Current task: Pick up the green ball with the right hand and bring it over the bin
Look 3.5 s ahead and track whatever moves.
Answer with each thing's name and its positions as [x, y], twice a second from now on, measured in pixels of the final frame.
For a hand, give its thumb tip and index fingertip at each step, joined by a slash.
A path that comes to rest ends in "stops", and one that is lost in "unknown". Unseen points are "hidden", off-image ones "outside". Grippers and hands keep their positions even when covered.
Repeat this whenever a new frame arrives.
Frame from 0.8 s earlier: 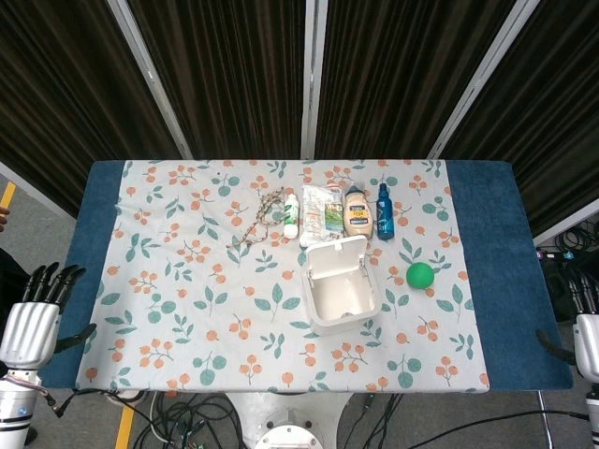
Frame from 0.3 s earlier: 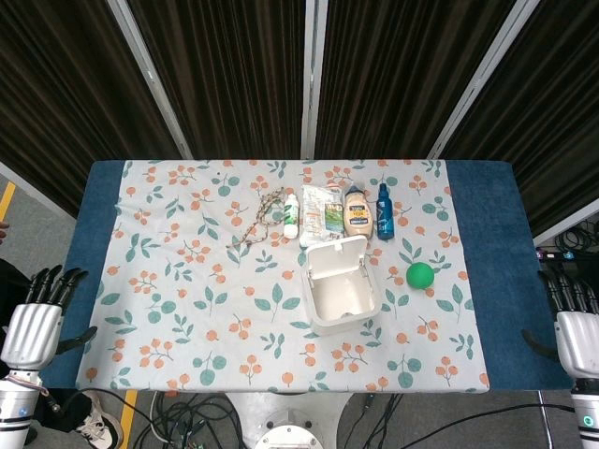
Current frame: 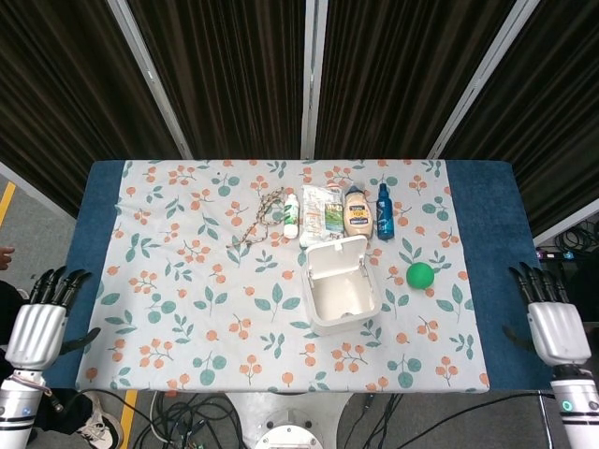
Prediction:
green ball: [420, 275] [420, 275] [420, 276] [419, 279] [423, 275] [419, 277] [366, 295] [343, 287]
right robot hand: [504, 327]/[510, 268] [453, 306]/[447, 252] [426, 299]/[415, 248] [422, 297]/[412, 258] [425, 290]/[416, 257] [418, 296]/[406, 258] [371, 313]/[351, 277] [357, 307]/[335, 269]

